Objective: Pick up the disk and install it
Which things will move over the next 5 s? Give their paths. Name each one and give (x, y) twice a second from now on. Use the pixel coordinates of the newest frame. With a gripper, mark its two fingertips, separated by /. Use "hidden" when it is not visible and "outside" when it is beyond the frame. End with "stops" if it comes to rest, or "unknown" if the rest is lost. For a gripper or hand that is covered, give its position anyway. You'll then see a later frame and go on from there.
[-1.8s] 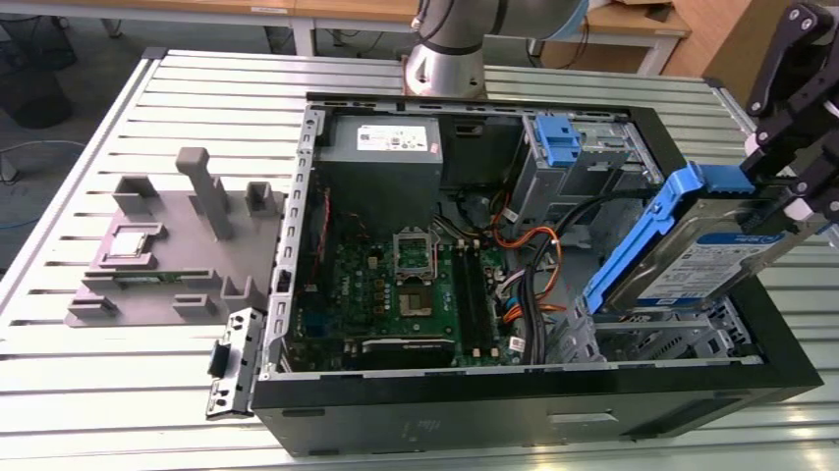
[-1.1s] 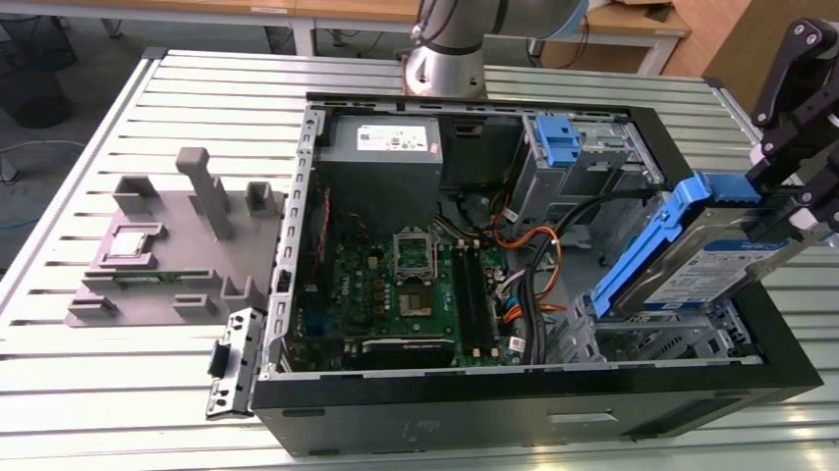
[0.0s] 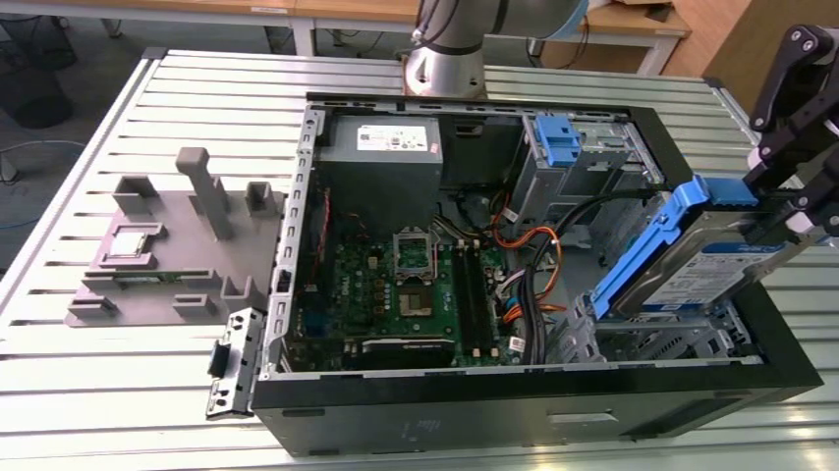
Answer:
hard drive in blue caddy: (703, 258) (702, 258) (701, 258) (700, 259) (698, 261) (695, 262) (693, 264) (691, 265) (686, 269) (681, 274) (679, 276)
gripper: (740, 203)/(759, 234) (737, 203)/(757, 234) (738, 204)/(756, 234) (737, 205)/(756, 235) (735, 207)/(753, 237) (734, 206)/(752, 236) (732, 207)/(750, 237) (728, 211)/(746, 241) (721, 219)/(738, 248) (714, 227)/(731, 256) (712, 229)/(729, 258)

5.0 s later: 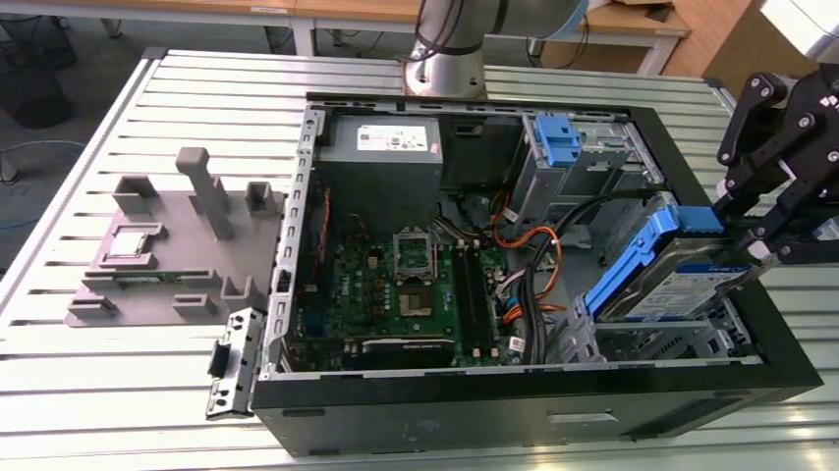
hard drive in blue caddy: (679, 276) (677, 279) (671, 285) (665, 291) (660, 297) (654, 304) (649, 309) stops
gripper: (712, 229)/(729, 258) (710, 233)/(726, 262) (703, 241)/(718, 270) (697, 249)/(712, 278) (691, 257)/(705, 285) (685, 264)/(699, 293) (680, 272)/(693, 300) (676, 277)/(689, 305) stops

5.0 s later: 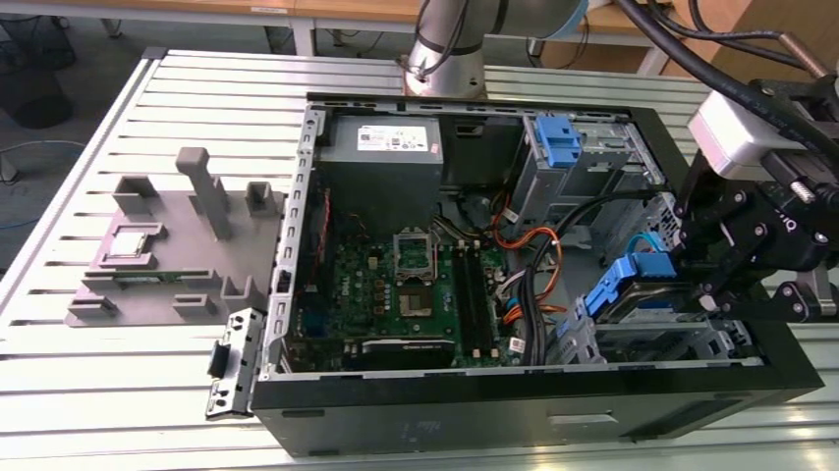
hard drive in blue caddy: (644, 313) (645, 313) (645, 313) (645, 313) (652, 307) (657, 305) (646, 315) (618, 339) (612, 344) stops
gripper: (674, 274)/(690, 310) (674, 274)/(690, 310) (676, 278)/(688, 306) (676, 278)/(688, 306) (683, 270)/(697, 298) (687, 266)/(701, 295) (687, 265)/(702, 295) (686, 261)/(704, 298) (686, 261)/(704, 298) (685, 263)/(703, 300) (677, 269)/(695, 306)

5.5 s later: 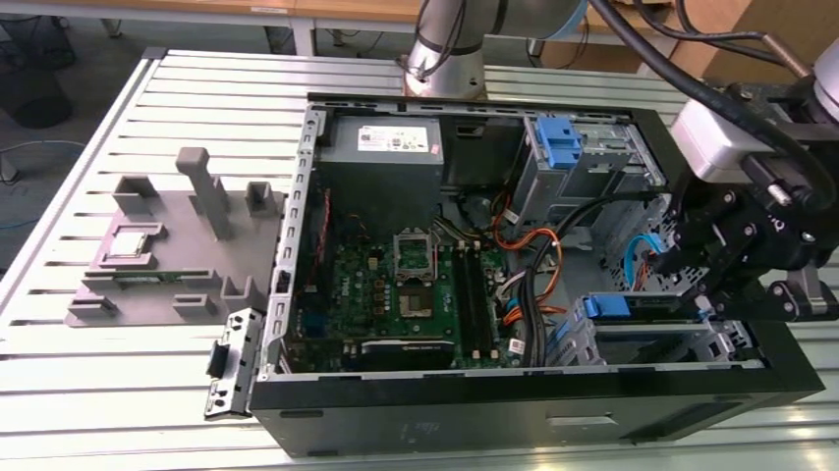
gripper: (670, 274)/(687, 310) (666, 274)/(683, 310) (666, 274)/(683, 310) (664, 272)/(680, 307) (662, 269)/(678, 304) (661, 269)/(677, 303) (661, 269)/(677, 303) (663, 269)/(679, 303) (669, 267)/(685, 302) (672, 264)/(688, 298) (672, 259)/(689, 293)

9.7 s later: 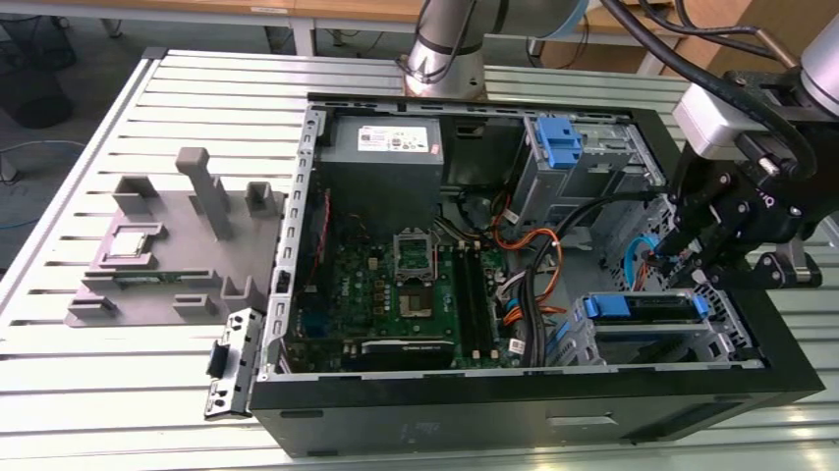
gripper: (670, 255)/(685, 286) (673, 264)/(680, 278) (676, 271)/(676, 271) (676, 270)/(677, 271) (672, 262)/(680, 280) (669, 255)/(678, 275) (668, 254)/(677, 274) (668, 257)/(676, 277) (667, 258)/(676, 278) (667, 258)/(675, 278) (670, 265)/(672, 271)

